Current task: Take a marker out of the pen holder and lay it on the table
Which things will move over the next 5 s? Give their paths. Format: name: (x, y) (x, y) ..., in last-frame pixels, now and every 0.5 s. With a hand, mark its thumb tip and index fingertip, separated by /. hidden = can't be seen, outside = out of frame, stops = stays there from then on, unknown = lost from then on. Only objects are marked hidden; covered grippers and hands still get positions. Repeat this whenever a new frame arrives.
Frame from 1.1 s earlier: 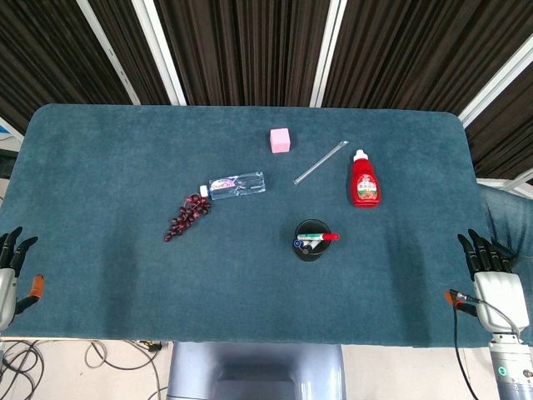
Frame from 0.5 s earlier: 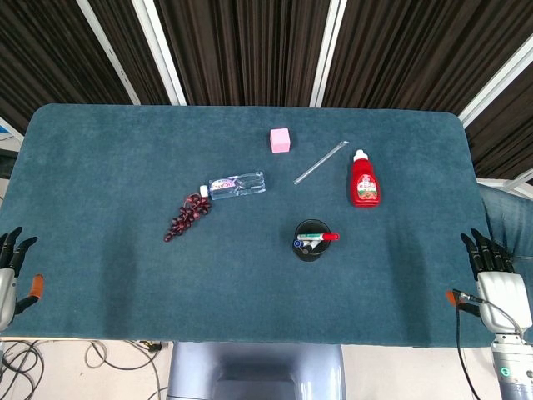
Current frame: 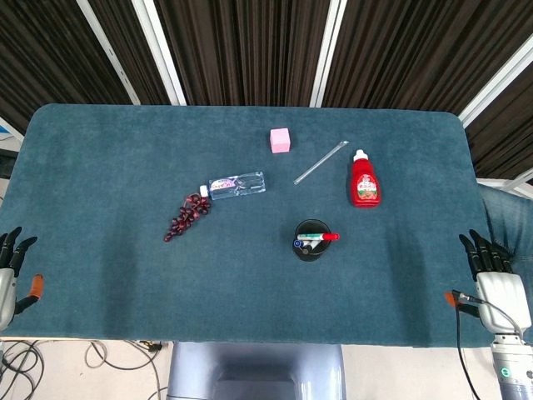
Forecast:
right robot hand: (446, 293)/(460, 235) (437, 293)/(450, 233) (413, 274)/(426, 214) (379, 256)/(386, 211) (349, 246)/(351, 217) (336, 243)/(337, 220) (331, 243)/(331, 225) (330, 241)/(331, 228) stops

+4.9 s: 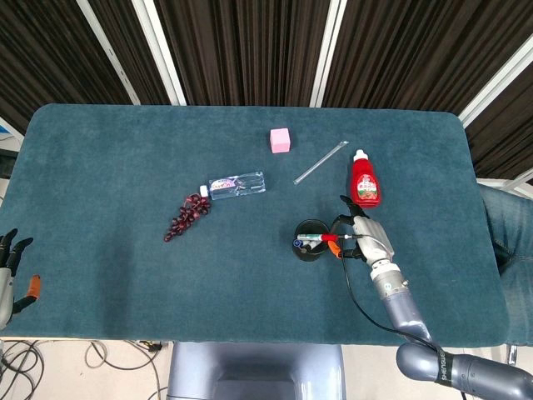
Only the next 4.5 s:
red-capped marker: (317, 238) (321, 233) (337, 217) (365, 208) (367, 221) (365, 237) (383, 262) stops
right robot hand: (329, 242)/(331, 233) (331, 236)/(331, 227) (347, 217)/(349, 208) (376, 209)/(378, 200) (377, 220)/(379, 212) (375, 235)/(376, 227) (366, 254)/(369, 209) (381, 244)/(389, 195) (424, 279)/(435, 225) (434, 296)/(445, 242)

